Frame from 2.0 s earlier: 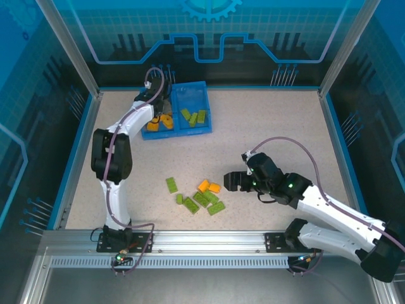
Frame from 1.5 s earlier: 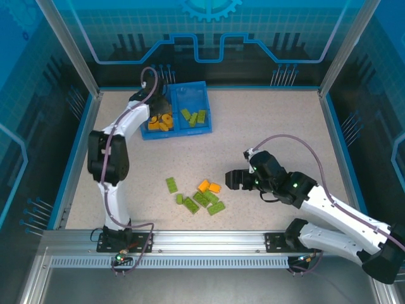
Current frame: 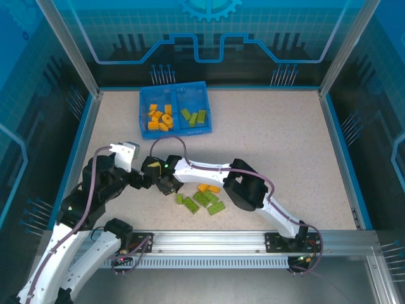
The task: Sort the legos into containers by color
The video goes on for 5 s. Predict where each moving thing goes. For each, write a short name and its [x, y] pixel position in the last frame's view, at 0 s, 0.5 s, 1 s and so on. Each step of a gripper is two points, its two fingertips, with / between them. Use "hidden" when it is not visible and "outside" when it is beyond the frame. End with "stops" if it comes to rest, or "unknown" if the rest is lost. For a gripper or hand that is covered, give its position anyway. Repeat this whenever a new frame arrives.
robot's left gripper: [134, 155]/[158, 164] [145, 158]/[165, 171] [149, 157]/[168, 170] [146, 157]/[167, 168] [145, 158]/[166, 165] [124, 153]/[149, 154] [118, 155]/[144, 155] [120, 156]/[145, 157] [155, 161]/[170, 175] stops
robot's right gripper: [169, 189]/[175, 185] [183, 175]/[190, 172] [182, 116]/[190, 114] [182, 118]/[193, 114] [192, 115]/[204, 111] [185, 187]/[198, 181] [174, 198]/[185, 191] [182, 200]/[184, 198] [186, 162]/[190, 161] [181, 118]/[185, 116] [179, 113]/[187, 111]

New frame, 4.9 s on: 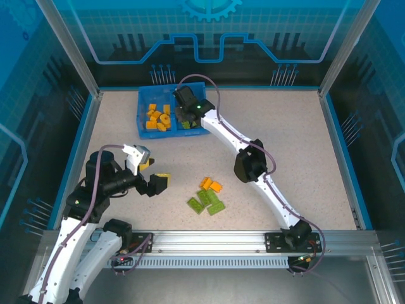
long green lego brick: [196, 205] [196, 205] [196, 205] [196, 205] [196, 205] hidden hidden hidden hidden [184, 107] [184, 107]
robot's left gripper: [154, 161]/[170, 175] [153, 160]/[169, 174] [154, 160]/[170, 173] [154, 160]/[170, 173] [156, 161]/[171, 175] [162, 164]/[174, 182] [159, 162]/[172, 180] [151, 161]/[168, 174] [147, 159]/[166, 172] [163, 162]/[183, 166] [196, 176]/[210, 177]
robot's right gripper: [179, 114]/[187, 112] [194, 118]/[204, 114] [193, 191]/[201, 183] [190, 205]/[197, 196] [191, 208]/[197, 199] [198, 197]/[203, 193] [193, 143]/[199, 139] [180, 113]/[186, 110] [182, 110]/[192, 105] [212, 133]/[226, 125] [228, 165]/[248, 157]

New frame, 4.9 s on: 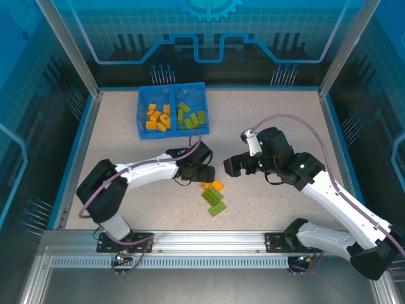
orange lego brick: [206, 182] [207, 184] hidden hidden hidden hidden [158, 108] [158, 108] [158, 108] [158, 108] hidden
robot's left gripper: [194, 176]/[210, 177] [204, 179]/[216, 180] [198, 185]/[209, 186] [194, 184]/[202, 185] [169, 140]/[177, 139] [150, 100]/[157, 97] [152, 100]/[162, 94] [208, 140]/[221, 140] [213, 181]/[229, 187] [215, 188]/[225, 194] [208, 183]/[216, 187]
robot's right gripper: [226, 163]/[247, 155] [227, 167]/[247, 160] [227, 169]/[247, 164] [226, 175]/[245, 170] [223, 174]/[243, 169] [224, 172]/[243, 168] [228, 171]/[247, 166] [238, 167]/[259, 165] [252, 175]/[274, 175] [249, 178]/[271, 178] [244, 180]/[266, 179]

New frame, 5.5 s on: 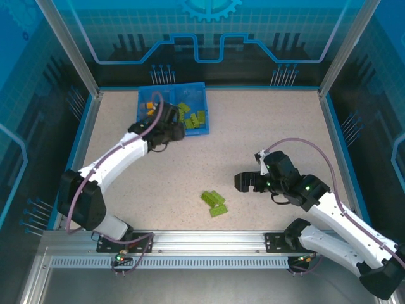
long green lego brick: [209, 199] [209, 199] [209, 199] [209, 199] [209, 199] hidden hidden hidden [187, 122] stops
robot's left gripper: [171, 132]/[179, 131] [153, 107]/[161, 103] [152, 101]/[163, 96] [171, 128]/[185, 133] [171, 176]/[180, 201] [171, 181]/[177, 207] [169, 180]/[176, 206] [167, 176]/[176, 201] [161, 165]/[175, 188] [158, 162]/[174, 184] [164, 167]/[175, 191]
robot's right gripper: [237, 180]/[258, 178] [236, 180]/[256, 178] [237, 180]/[258, 178] [216, 190]/[233, 180] [204, 200]/[213, 190] [203, 206]/[209, 197] [202, 206]/[205, 202] [193, 151]/[197, 148] [180, 109]/[185, 107] [181, 113]/[189, 111] [203, 130]/[213, 126]

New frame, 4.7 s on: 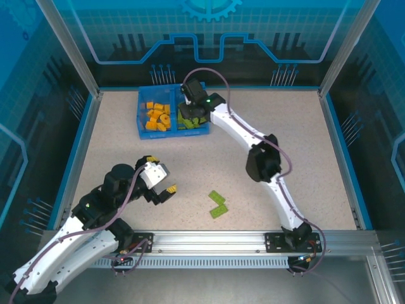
long green lego brick: [217, 198] [217, 198] [217, 198] hidden hidden hidden hidden hidden [194, 109] stops
robot's left gripper: [159, 162]/[174, 185] [165, 171]/[175, 196] [167, 174]/[175, 200] [168, 176]/[175, 202] [167, 178]/[174, 204] [166, 175]/[174, 200] [162, 169]/[173, 194] [163, 170]/[174, 195] [164, 170]/[174, 195] [169, 181]/[174, 208] [171, 187]/[174, 213]
robot's right gripper: [185, 112]/[192, 109] [207, 165]/[220, 157] [213, 199]/[225, 187] [215, 204]/[223, 195] [215, 197]/[220, 193] [204, 153]/[210, 150] [184, 104]/[190, 101] [180, 106]/[190, 100] [188, 100]/[197, 95] [222, 162]/[234, 164] [222, 194]/[239, 205]

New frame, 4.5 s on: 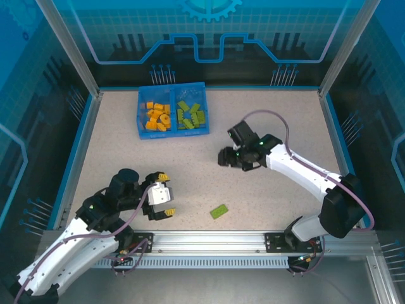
flat green lego plate: [219, 212] [219, 212] [219, 212] [222, 216] [228, 203] hidden hidden hidden [194, 105] stops
robot's left gripper: [169, 181]/[174, 207] [171, 187]/[174, 213] [172, 188]/[174, 214] [173, 189]/[174, 216] [173, 189]/[174, 216] [172, 186]/[174, 214] [166, 172]/[177, 196] [163, 168]/[177, 190] [157, 161]/[175, 180] [128, 158]/[153, 159] [128, 154]/[150, 154]
robot's right gripper: [222, 161]/[234, 162] [222, 194]/[239, 204] [217, 204]/[233, 216] [223, 210]/[230, 217] [229, 200]/[235, 204] [211, 150]/[218, 150] [187, 105]/[194, 104] [184, 95]/[195, 91] [189, 92]/[205, 86] [256, 128]/[281, 126] [270, 143]/[292, 143]

